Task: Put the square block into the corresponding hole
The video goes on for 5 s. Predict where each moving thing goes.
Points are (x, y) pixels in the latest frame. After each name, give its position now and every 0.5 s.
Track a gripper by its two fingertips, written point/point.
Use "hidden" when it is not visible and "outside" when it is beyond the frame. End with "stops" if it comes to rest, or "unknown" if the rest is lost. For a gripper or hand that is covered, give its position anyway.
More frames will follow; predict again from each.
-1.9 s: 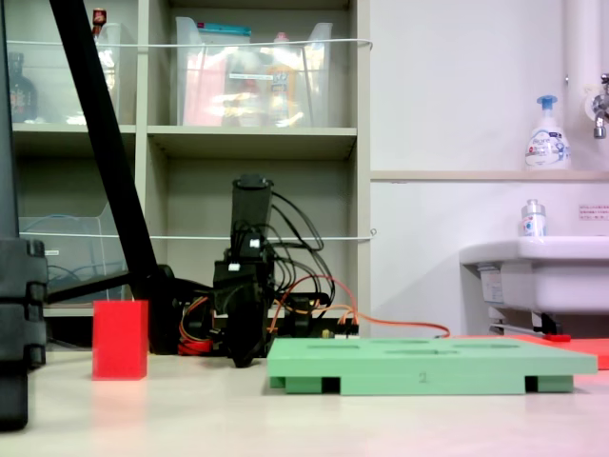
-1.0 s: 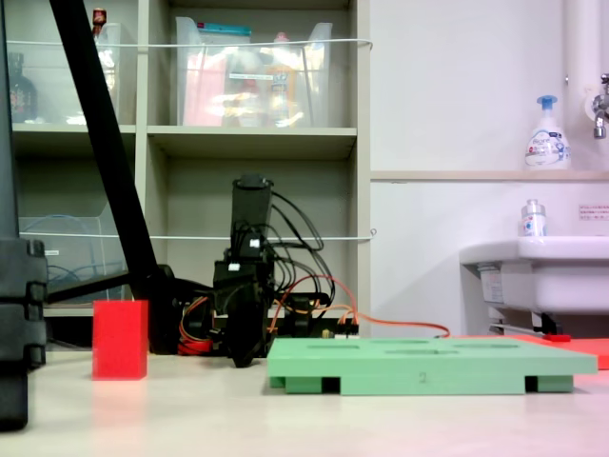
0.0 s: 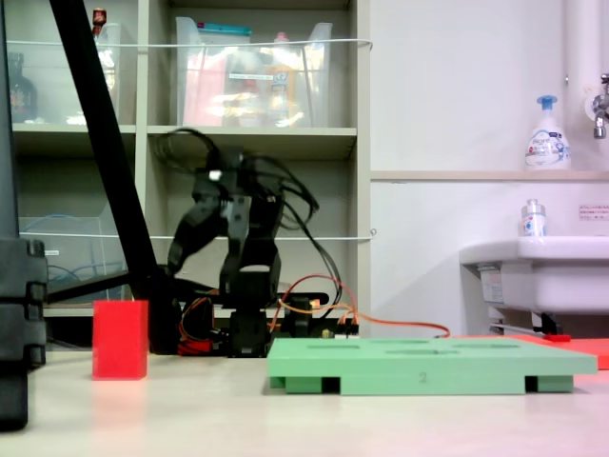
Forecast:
red square block: (120, 340) (120, 340) (120, 340) (119, 340) (119, 340) (130, 338) (136, 336) (148, 328) (276, 271) (307, 278) (322, 290)
black robot gripper: (169, 273)/(225, 290) (127, 238)/(206, 273) (83, 262)/(187, 305) (52, 304)/(169, 344) (67, 326)/(164, 356) (89, 340)/(161, 349) (104, 334)/(168, 341) (119, 327)/(178, 332) (249, 271)/(307, 273) (276, 275)/(340, 278) (291, 288)/(353, 291)

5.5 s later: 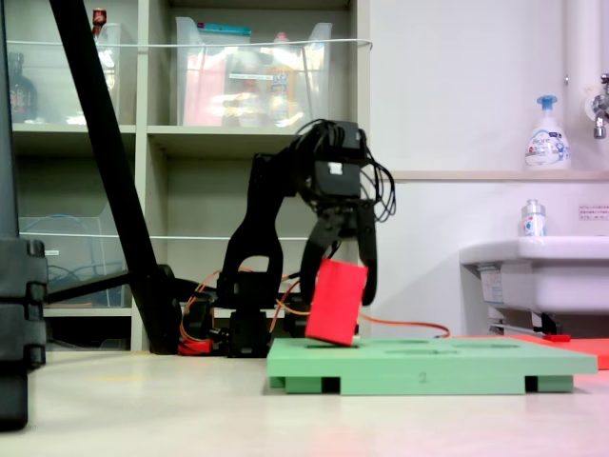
red square block: (336, 303) (345, 305) (345, 305) (342, 310) (340, 325) (336, 333) (332, 338) stops
black robot gripper: (306, 301)/(366, 304) (316, 305)/(376, 308) (316, 305)/(376, 308) (312, 310)/(371, 313) (310, 326)/(369, 328) (276, 250)/(349, 265) (234, 150)/(325, 183) (171, 157)/(232, 210) (222, 325)/(238, 337) (237, 366)/(244, 366) (237, 366)/(244, 366)

